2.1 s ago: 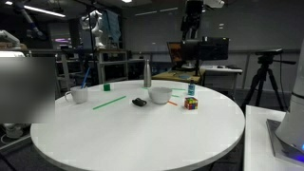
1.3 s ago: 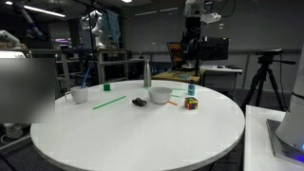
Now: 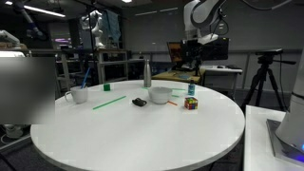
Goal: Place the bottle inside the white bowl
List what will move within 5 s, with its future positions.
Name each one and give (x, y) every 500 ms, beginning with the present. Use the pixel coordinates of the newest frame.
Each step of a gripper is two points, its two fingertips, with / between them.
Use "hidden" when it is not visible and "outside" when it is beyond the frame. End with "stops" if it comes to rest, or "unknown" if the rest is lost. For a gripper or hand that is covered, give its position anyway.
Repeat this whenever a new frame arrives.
gripper: (199, 65)/(191, 69) (198, 65)/(191, 70) (195, 69)/(190, 74) (200, 72)/(196, 76) (195, 75)/(190, 78) (194, 79)/(190, 82) (196, 80)/(193, 83) (193, 79)/(191, 82) (192, 81)/(189, 84) (191, 85)/(189, 87) (190, 87)/(189, 88)

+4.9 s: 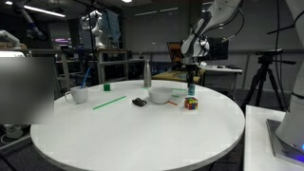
small blue bottle with black cap: (191, 88) (188, 82) (185, 76) (180, 72) (173, 71) (169, 74) (167, 79) (165, 82) (163, 85) (162, 89) (163, 91)
gripper: (190, 86)/(189, 88) (191, 85)/(189, 86) (186, 75)/(184, 76) (180, 70)/(177, 71) (172, 68)/(169, 69) (170, 72)/(167, 74) (167, 79)/(164, 80) (164, 79)/(160, 80) (162, 83)/(158, 84) (163, 88)/(159, 89) (164, 91)/(160, 92)

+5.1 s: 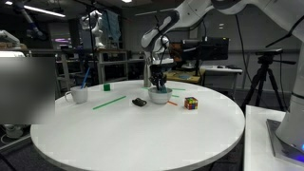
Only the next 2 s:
gripper: (164, 90)/(160, 91) (165, 86)/(156, 89) (165, 80)/(154, 82) (165, 68)/(155, 70) (172, 55)/(161, 56)

